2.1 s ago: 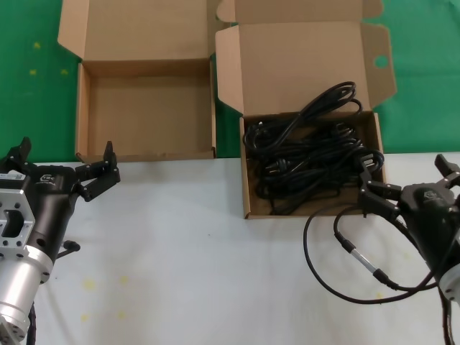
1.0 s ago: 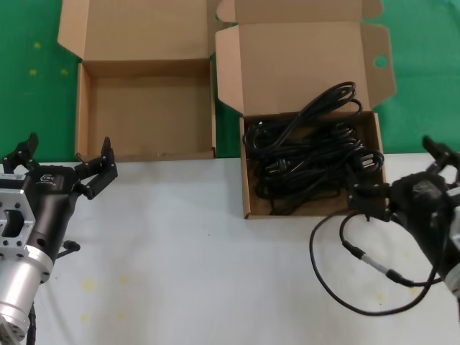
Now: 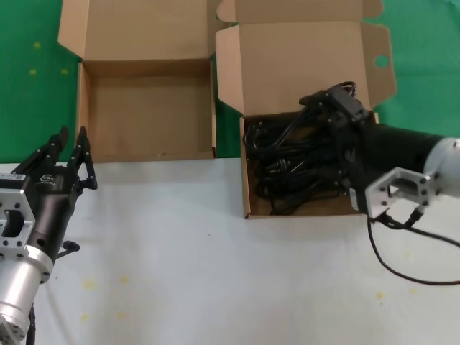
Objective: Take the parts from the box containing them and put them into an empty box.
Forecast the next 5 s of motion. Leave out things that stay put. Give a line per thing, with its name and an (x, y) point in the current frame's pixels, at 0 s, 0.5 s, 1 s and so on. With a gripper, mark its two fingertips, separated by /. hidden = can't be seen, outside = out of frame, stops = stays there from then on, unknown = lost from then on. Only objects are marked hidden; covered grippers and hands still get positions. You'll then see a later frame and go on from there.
bundled black power cord: (302, 119) (302, 119) (302, 119) (301, 118) (298, 114) (298, 114) (298, 114) (298, 114) (287, 107) (260, 91) (203, 91)
robot's right gripper: (319, 175)/(304, 108) (310, 159)/(289, 104) (310, 147)/(295, 109) (304, 131)/(298, 114) (300, 114)/(298, 108) (306, 120)/(304, 115) (303, 134)/(298, 121) (297, 133)/(287, 111) (294, 125)/(288, 111) (288, 100)/(284, 91) (206, 99)/(202, 88)

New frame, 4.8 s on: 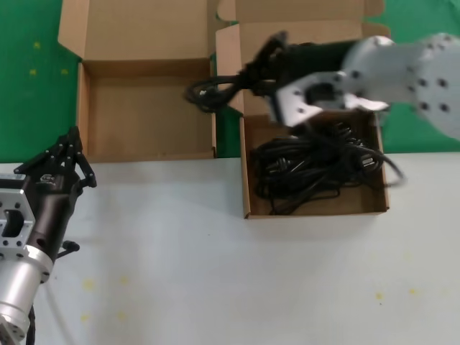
bundled black power cord: (243, 81) (161, 100) (153, 102) stops
robot's left gripper: (72, 128)/(77, 128) (72, 128)/(77, 128) (72, 128)/(77, 128) (72, 128)/(77, 128) (72, 128)/(77, 128) (70, 128)/(77, 129) (61, 130)/(82, 131) (43, 134)/(93, 136) (27, 141)/(101, 143) (21, 144)/(102, 146) (20, 145)/(101, 147)
robot's right gripper: (248, 88)/(245, 78) (164, 109)/(161, 98) (155, 107)/(150, 94) (173, 86)/(167, 59) (249, 94)/(249, 34) (260, 110)/(265, 30) (240, 119)/(266, 37) (242, 120)/(289, 49) (269, 124)/(332, 72) (315, 141)/(386, 112) (351, 162)/(425, 148)

